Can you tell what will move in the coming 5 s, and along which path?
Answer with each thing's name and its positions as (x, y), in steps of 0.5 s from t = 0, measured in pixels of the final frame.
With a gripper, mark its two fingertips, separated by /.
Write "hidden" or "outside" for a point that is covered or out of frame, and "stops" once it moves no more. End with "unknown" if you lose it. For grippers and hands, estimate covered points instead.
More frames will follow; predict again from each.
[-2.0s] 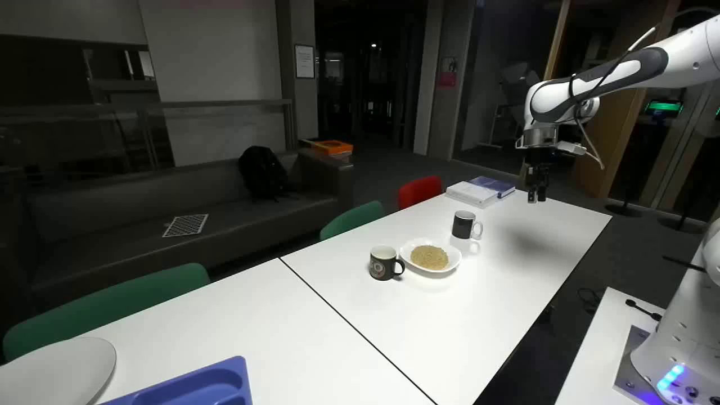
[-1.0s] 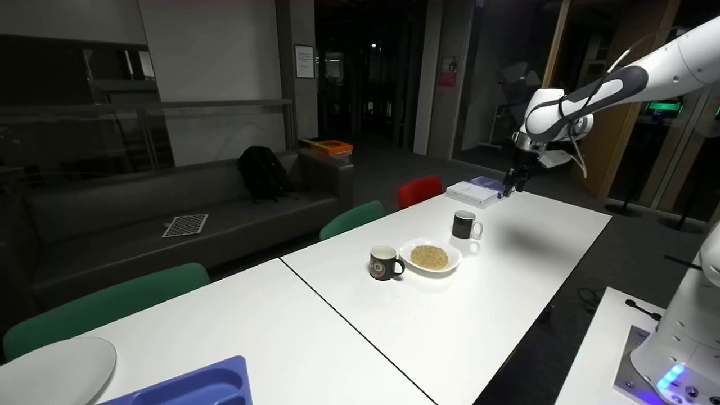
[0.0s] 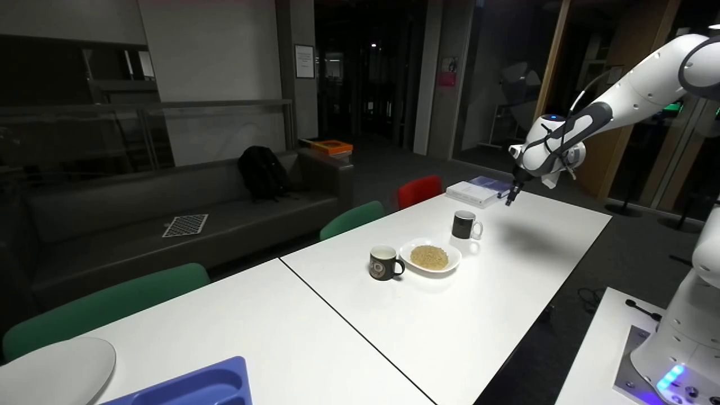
gripper: (513, 192)/(507, 205) (501, 194)/(493, 205) (492, 195)/(486, 205) (492, 197)/(485, 207) (486, 203)/(480, 212) (480, 209)/(475, 218) (482, 214)/(477, 223) stops

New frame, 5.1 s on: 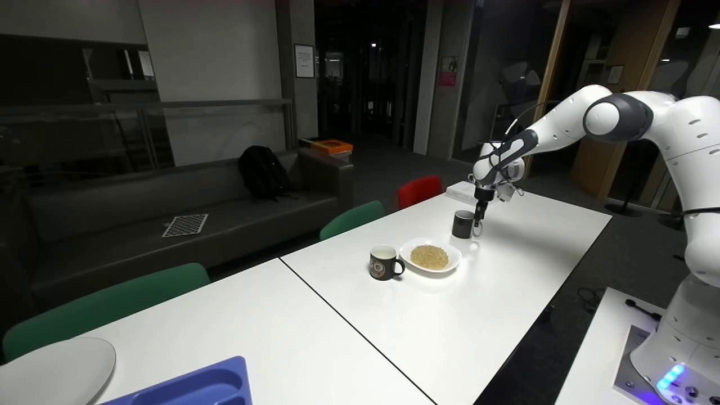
black mug with white handle: (466, 225) (466, 225) (466, 225) (467, 224) (467, 223) (465, 221) (457, 216) (448, 211) (448, 202) (445, 199) (441, 199)
gripper: (481, 219)/(477, 227) (480, 222)/(477, 227) (479, 225)/(477, 229) (478, 226)/(477, 228) (478, 226)/(477, 227) (480, 217)/(479, 219) (470, 211)/(469, 214) (460, 208)/(459, 211) (460, 201)/(458, 204) (456, 196)/(456, 200) (453, 196)/(453, 200)

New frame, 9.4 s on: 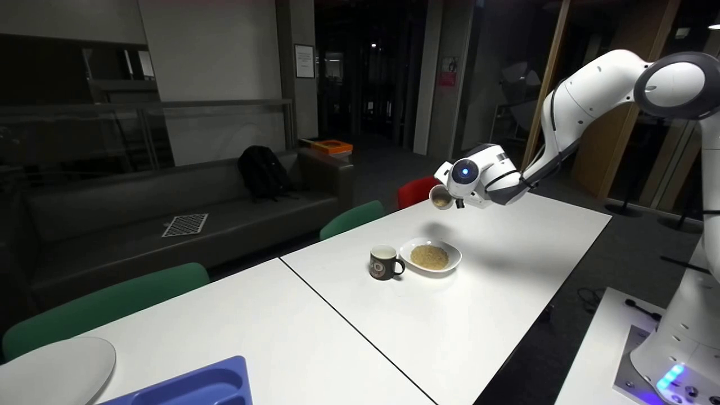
gripper: (456, 193)/(456, 198) (451, 189)/(452, 194) (449, 185)/(450, 189) (450, 179)/(452, 184) (452, 177)/(454, 182) (453, 177)/(456, 182) (455, 181)/(458, 185) (455, 187)/(457, 191) (453, 192)/(456, 197) stops

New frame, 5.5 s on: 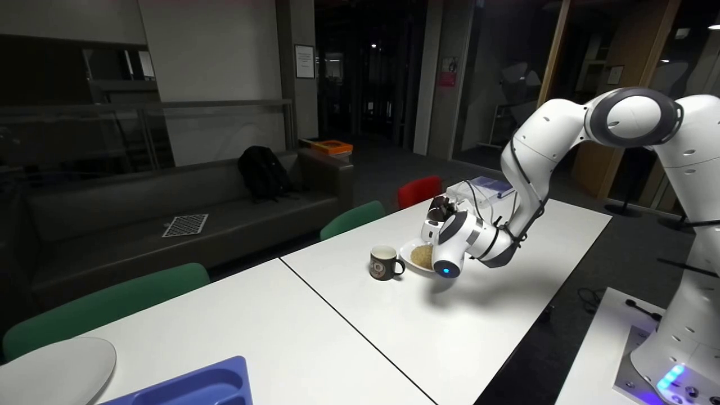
gripper: (451, 205)/(454, 209) (440, 205)/(443, 208) (436, 208)/(439, 212) (437, 210)/(441, 213) (440, 209)/(443, 212) (440, 208)/(444, 211) (441, 207)/(445, 210) (441, 206)/(446, 209) (446, 204)/(450, 207) stops

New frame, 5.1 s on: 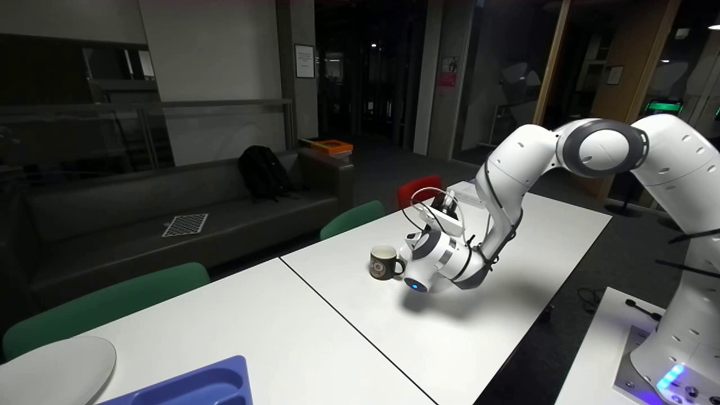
black mug with white handle: (443, 210) (445, 210) (447, 210) (447, 210) (446, 210) (446, 210) (447, 212) (449, 214) (457, 216) (469, 211) (483, 206)
gripper: (444, 200)/(449, 203) (445, 200)/(450, 202) (451, 199)/(457, 201) (452, 199)/(457, 201) (452, 199)/(457, 201) (453, 197)/(459, 199) (454, 198)/(459, 200) (455, 202)/(460, 206) (466, 206)/(470, 211) (478, 205)/(481, 210) (488, 202)/(490, 208)

